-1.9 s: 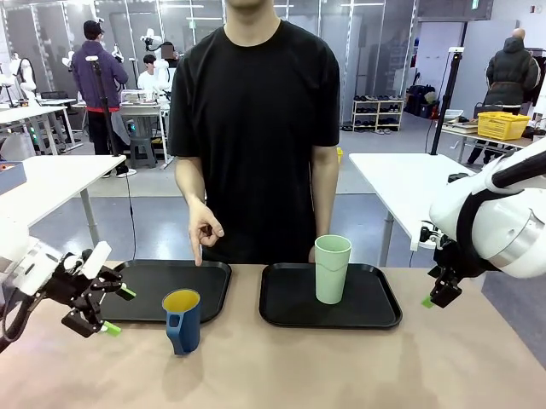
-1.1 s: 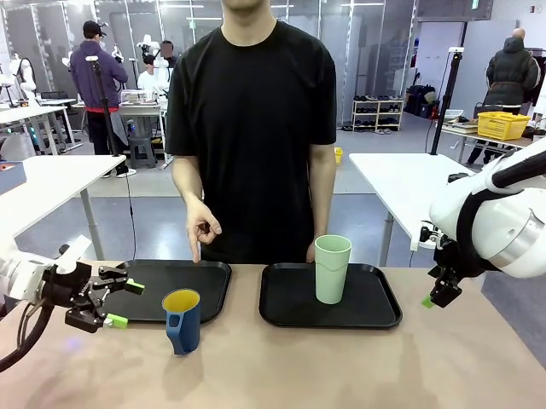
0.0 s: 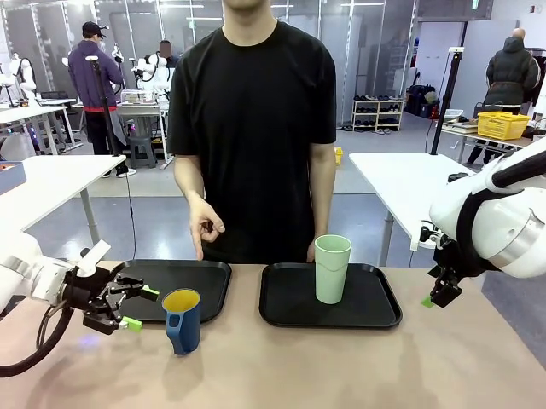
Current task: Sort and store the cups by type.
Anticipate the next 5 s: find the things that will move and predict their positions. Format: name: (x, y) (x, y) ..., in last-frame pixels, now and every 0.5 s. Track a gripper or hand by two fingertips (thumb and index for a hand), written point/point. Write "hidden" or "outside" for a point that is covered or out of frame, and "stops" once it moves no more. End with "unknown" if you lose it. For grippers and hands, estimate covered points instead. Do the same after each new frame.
blue mug with yellow interior: (182, 320) (182, 320) (182, 320) (182, 320) (182, 320) (179, 317) (165, 303) (152, 289) (137, 274) (134, 272) (134, 271)
hand on the left: (223, 230)/(200, 259) (224, 231)/(202, 259) (226, 233)/(204, 261) (225, 233)/(203, 261) (225, 233)/(203, 262) (223, 236)/(202, 264) (217, 248)/(201, 271) (210, 261)/(200, 277) (204, 271)/(198, 283) stops
robot's left gripper: (142, 327)/(158, 298) (153, 329)/(170, 301) (164, 329)/(181, 302) (170, 331)/(187, 305) (177, 335)/(195, 309) (185, 336)/(201, 312) (196, 333)/(203, 321) (181, 322)/(194, 300) (146, 289)/(161, 267) stops

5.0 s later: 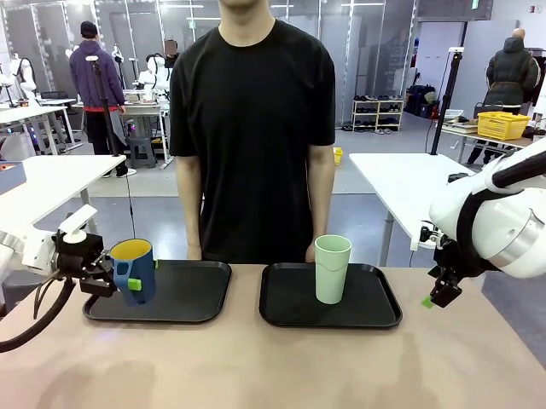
blue mug with yellow interior: (134, 271) (133, 251) (133, 246) (137, 250) (143, 259) (145, 266) (148, 272) stops
robot's left gripper: (143, 285)/(158, 265) (140, 263)/(155, 246) (141, 254)/(155, 240) (144, 260)/(158, 246) (150, 272)/(162, 257) (153, 279)/(165, 263) (155, 283)/(166, 267) (156, 285)/(167, 269) (151, 287)/(165, 267) (147, 288)/(161, 268) (139, 288)/(153, 268)

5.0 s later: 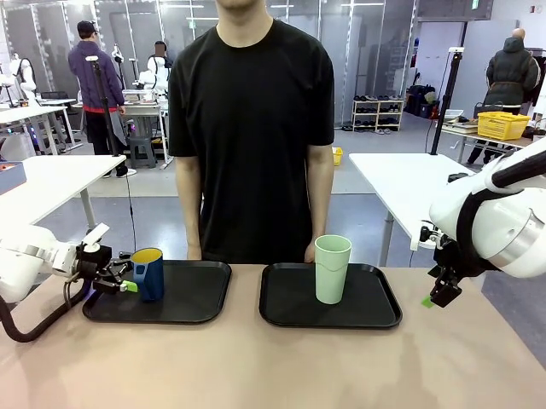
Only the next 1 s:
robot's left gripper: (139, 288)/(153, 268) (117, 294)/(131, 274) (104, 288)/(114, 269)

